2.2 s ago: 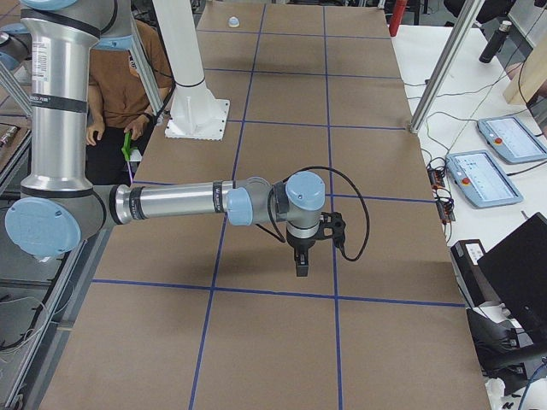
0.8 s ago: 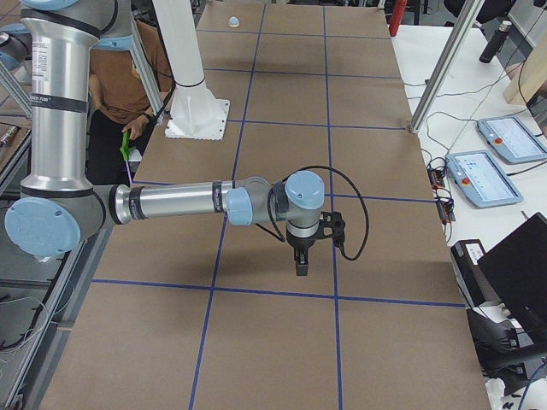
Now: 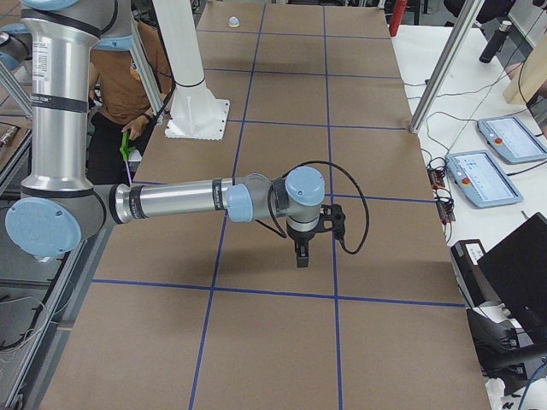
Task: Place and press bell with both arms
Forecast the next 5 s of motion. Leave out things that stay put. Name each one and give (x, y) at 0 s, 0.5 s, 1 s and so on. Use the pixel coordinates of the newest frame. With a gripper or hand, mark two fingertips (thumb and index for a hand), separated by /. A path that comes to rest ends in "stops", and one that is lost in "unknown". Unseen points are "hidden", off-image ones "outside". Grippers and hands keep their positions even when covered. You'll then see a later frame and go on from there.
robot's left gripper: outside/(285, 7) outside/(278, 7) (273, 2)/(272, 9) (265, 9)/(264, 16) (254, 12)/(253, 19) (246, 12)/(243, 19) (242, 15)/(237, 21) (239, 16)/(234, 22) (238, 19)/(233, 25) stops
robot's right gripper: (299, 233)/(301, 261) (299, 230)/(303, 257) (299, 229)/(302, 257) (299, 227)/(303, 255) (299, 225)/(304, 252) (300, 223)/(306, 250) (299, 220)/(307, 245) (298, 218)/(306, 243) stops

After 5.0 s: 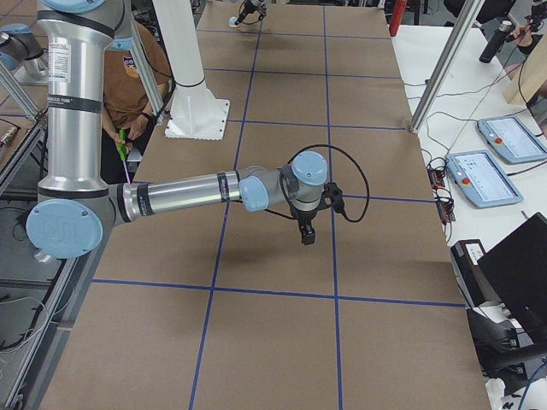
small blue and white bell: (233, 22) (233, 22) (233, 22) (233, 22) (233, 23) (233, 23) (230, 20) (243, 32) (260, 48) (273, 66) (279, 88)
hand on the right: (122, 128)/(129, 139) (122, 128)/(129, 139) (124, 129)/(130, 140) (141, 137)/(142, 144) (144, 141)/(144, 148) (144, 144)/(144, 151) stops
robot's left gripper: (235, 20)/(231, 26) (233, 20)/(229, 26) (232, 20)/(228, 27) (231, 21)/(228, 26) (230, 21)/(228, 27) (229, 23)/(227, 27) (227, 21)/(225, 24) (236, 27)/(234, 31) (257, 46)/(256, 51) (274, 68)/(273, 75) (285, 96)/(284, 103)

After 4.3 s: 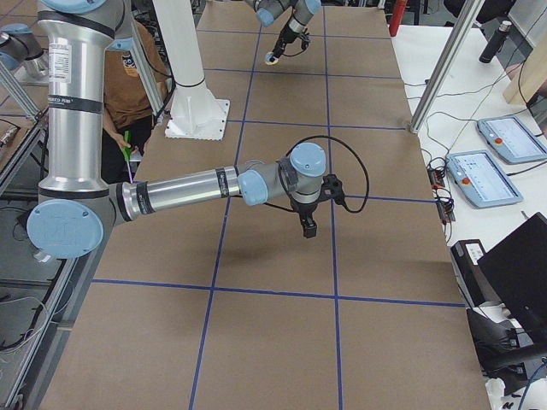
small blue and white bell: (271, 58) (277, 80) (283, 102) (287, 117) (287, 119) stops
hand on the left: (130, 146)/(126, 152) (130, 146)/(126, 152) (130, 146)/(126, 152) (130, 146)/(126, 152) (130, 146)/(126, 152) (130, 146)/(126, 152) outside outside outside outside (114, 146)/(106, 152)
hand on the right: (144, 144)/(144, 152) (144, 144)/(144, 152) (144, 144)/(144, 152) (144, 144)/(144, 152) (144, 144)/(144, 152) (144, 144)/(144, 152) outside outside outside outside (127, 149)/(122, 157)
robot's left gripper: (268, 57)/(267, 63) (282, 87)/(281, 95) (286, 109)/(285, 117) (285, 115)/(285, 123) (285, 116)/(284, 125) (284, 117)/(284, 125) (285, 117)/(285, 125) (287, 114)/(287, 126) (302, 95)/(304, 106) (303, 59)/(305, 66) (305, 42)/(305, 49)
robot's right gripper: (298, 210)/(307, 234) (297, 213)/(306, 237) (297, 215)/(306, 239) (297, 217)/(305, 241) (298, 218)/(306, 242) (299, 218)/(307, 242) (299, 217)/(308, 242) (301, 216)/(309, 240) (312, 197)/(321, 219) (314, 144)/(317, 162) (294, 111)/(291, 126)

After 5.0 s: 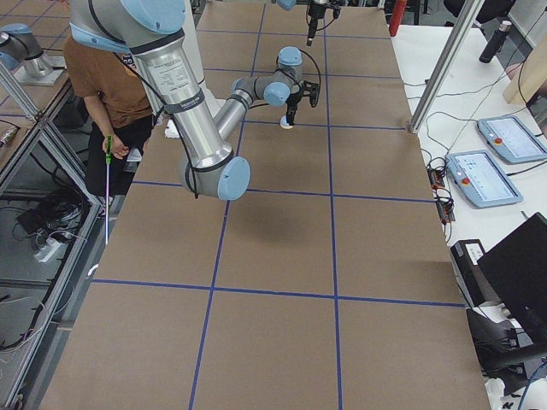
robot's left gripper: (305, 42)/(305, 49) (305, 42)/(304, 48) (305, 42)/(304, 48) (305, 41)/(304, 47) (305, 40)/(304, 46) (306, 30)/(304, 37) (305, 8)/(300, 15) outside stops
robot's right gripper: (295, 111)/(292, 126) (287, 113)/(286, 115) (287, 115)/(287, 115) (286, 119)/(286, 119) (290, 116)/(290, 116) (305, 138)/(305, 139) (308, 185)/(310, 203) (299, 222)/(303, 250) (297, 232)/(301, 260) stops

